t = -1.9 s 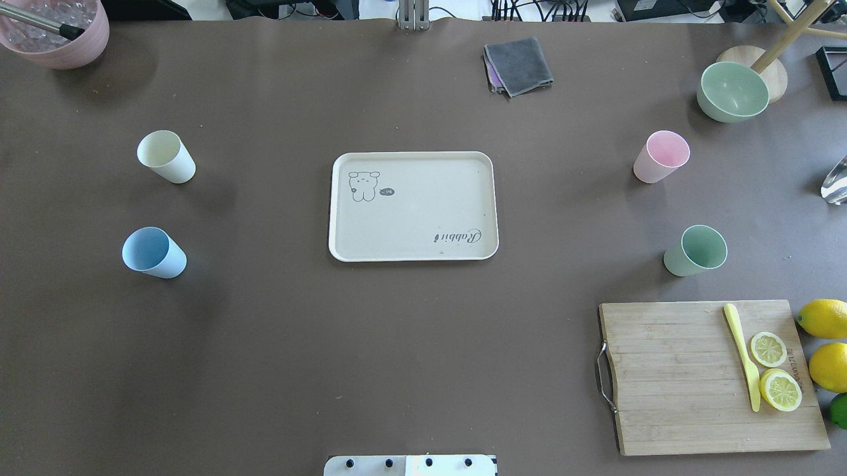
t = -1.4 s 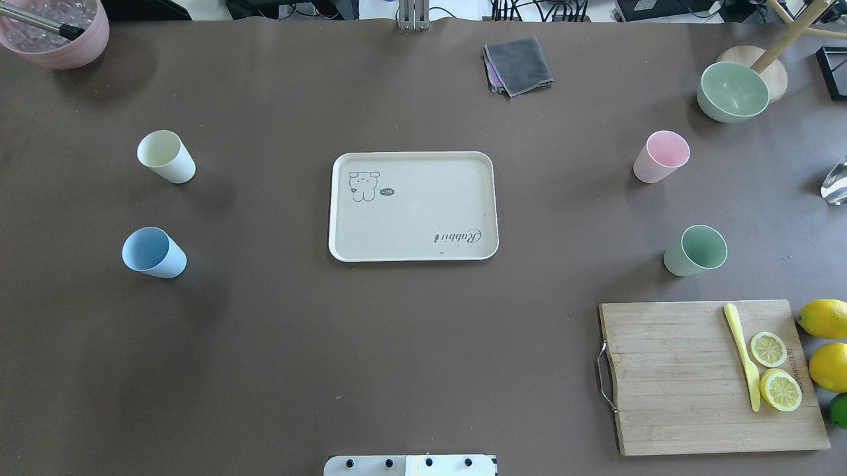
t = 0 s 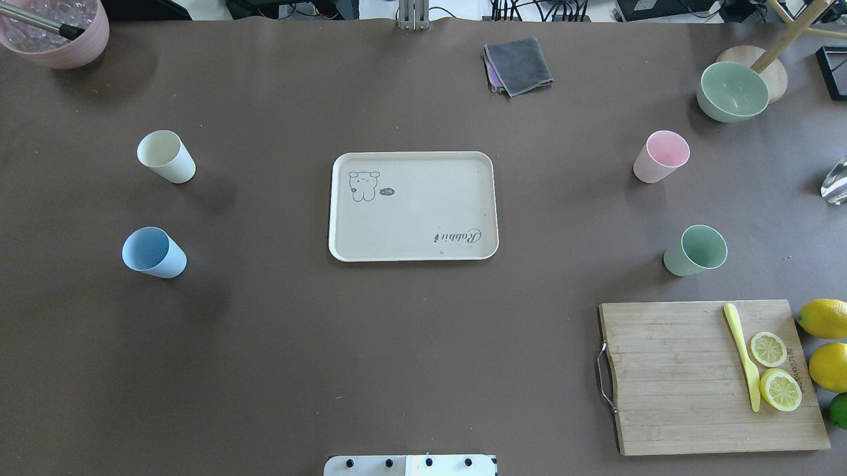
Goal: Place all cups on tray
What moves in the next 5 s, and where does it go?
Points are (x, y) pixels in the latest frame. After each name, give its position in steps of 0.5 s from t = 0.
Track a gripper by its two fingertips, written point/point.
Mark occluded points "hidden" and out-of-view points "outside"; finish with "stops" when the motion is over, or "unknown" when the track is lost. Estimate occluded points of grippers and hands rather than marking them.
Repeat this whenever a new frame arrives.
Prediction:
cream cup: (167, 156) (167, 156) (167, 156) (167, 156) (167, 156) (167, 156) (167, 156) (173, 153) (208, 133) (301, 134) (357, 154)
robot's left gripper: outside outside outside (22, 111)/(64, 110) (88, 131)/(129, 134) (112, 137)/(153, 144) (123, 146)/(164, 154) (155, 161)/(167, 164) (197, 137)/(198, 137) (293, 141)/(295, 141) (343, 161)/(345, 161)
robot's right gripper: outside outside (763, 102)/(812, 92) (702, 129)/(753, 124) (692, 137)/(742, 131) stops

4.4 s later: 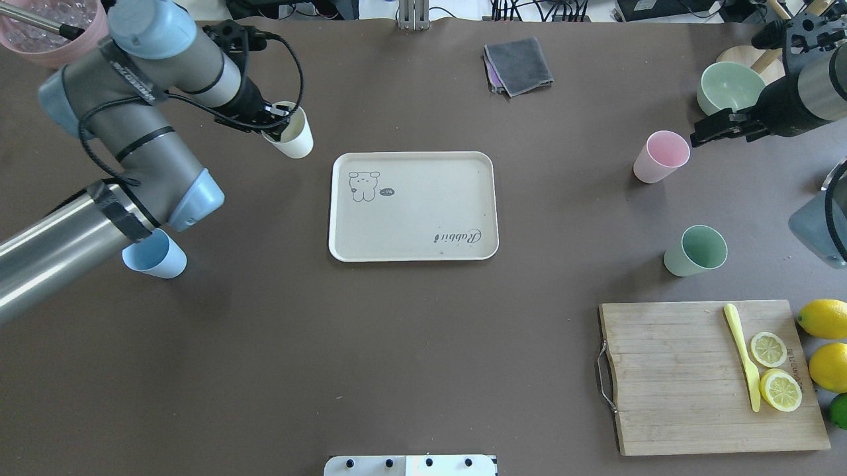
cream cup: (287, 130) (350, 150) (365, 163) stops
blue cup: (155, 253) (155, 253) (155, 253) (155, 253) (155, 253) (155, 253) (155, 253) (156, 253) (175, 245) (233, 222) (307, 221)
robot's left gripper: (269, 136)/(271, 136) (339, 157)/(340, 157) (346, 166)/(358, 167) (278, 122)/(323, 125) (148, 154)/(198, 166) (91, 207)/(136, 222) (100, 232)/(143, 245) (116, 248)/(155, 261) (152, 250)/(157, 252) (207, 224)/(209, 224) (292, 223)/(293, 223)

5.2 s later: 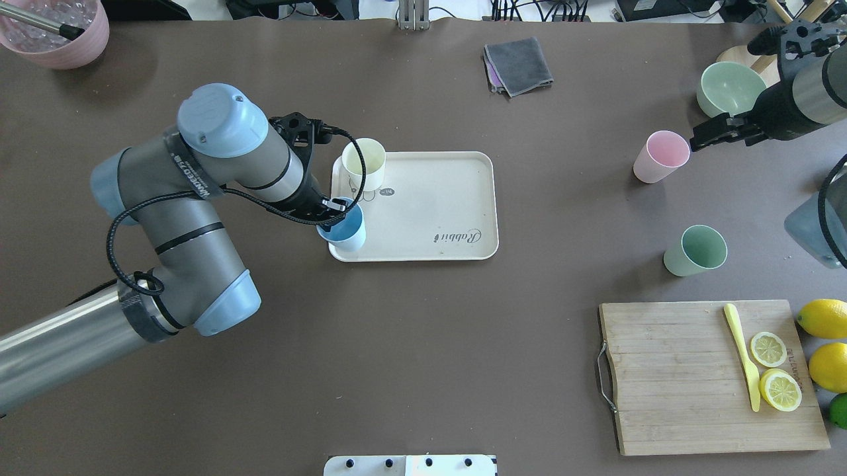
blue cup: (341, 225) (353, 229) stops
pink cup: (662, 156) (662, 156) (662, 156) (662, 156) (662, 156) (662, 156) (660, 156) (634, 153) (572, 144) (507, 152) (465, 170)
robot's left gripper: (324, 226)/(326, 226) (343, 226)/(346, 226) (318, 209)/(355, 213) (220, 148)/(267, 155) (98, 123)/(144, 140) (84, 126)/(130, 144) stops
robot's right gripper: (694, 145)/(744, 140) (694, 146)/(745, 140) (692, 145)/(742, 139) (680, 139)/(729, 133) (675, 140)/(723, 134) (665, 154)/(709, 147) (661, 161)/(693, 155) (664, 152)/(667, 151) (604, 138)/(605, 138) (515, 159)/(517, 159) (478, 171)/(481, 171)

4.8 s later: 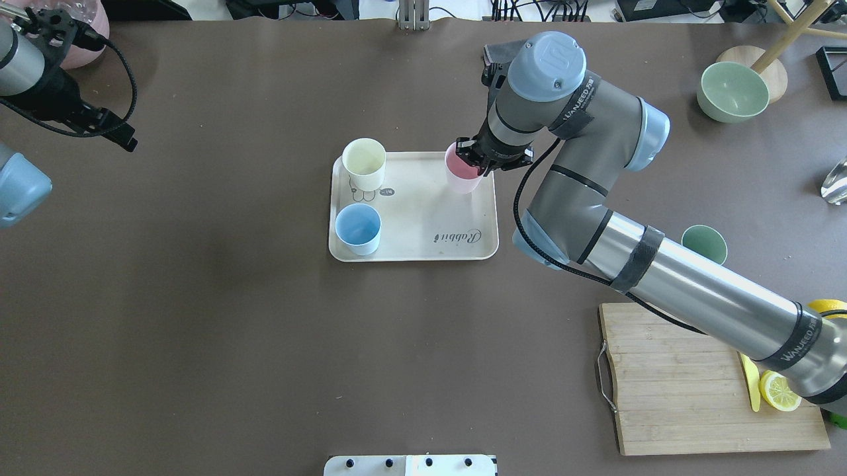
green cup: (696, 250) (696, 250) (696, 250) (696, 250) (696, 250) (696, 250) (695, 247) (687, 241) (615, 219) (499, 210) (461, 214)
robot's right gripper: (483, 170)/(485, 170) (468, 158)/(494, 160) (540, 147)/(589, 146) (665, 209)/(714, 200) (715, 244)/(761, 233) (705, 244)/(745, 234) (700, 248)/(730, 240) (703, 240)/(705, 240) (631, 212)/(633, 212) (502, 210)/(504, 210) (473, 211)/(477, 211)

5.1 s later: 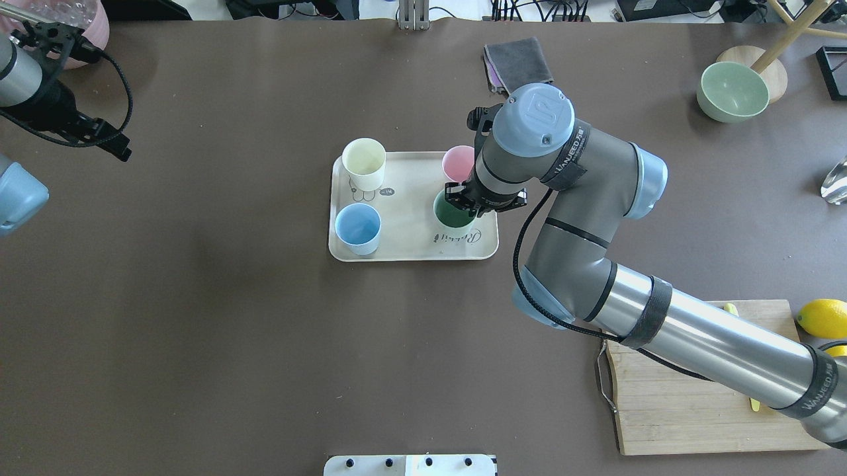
robot's left gripper: (79, 140)/(126, 157) (81, 139)/(127, 156) (78, 139)/(125, 155) outside/(35, 130) outside outside outside outside outside outside outside
robot's right gripper: (470, 211)/(480, 211) (463, 188)/(509, 189) (607, 132)/(657, 127) (835, 136)/outside outside outside outside outside stops

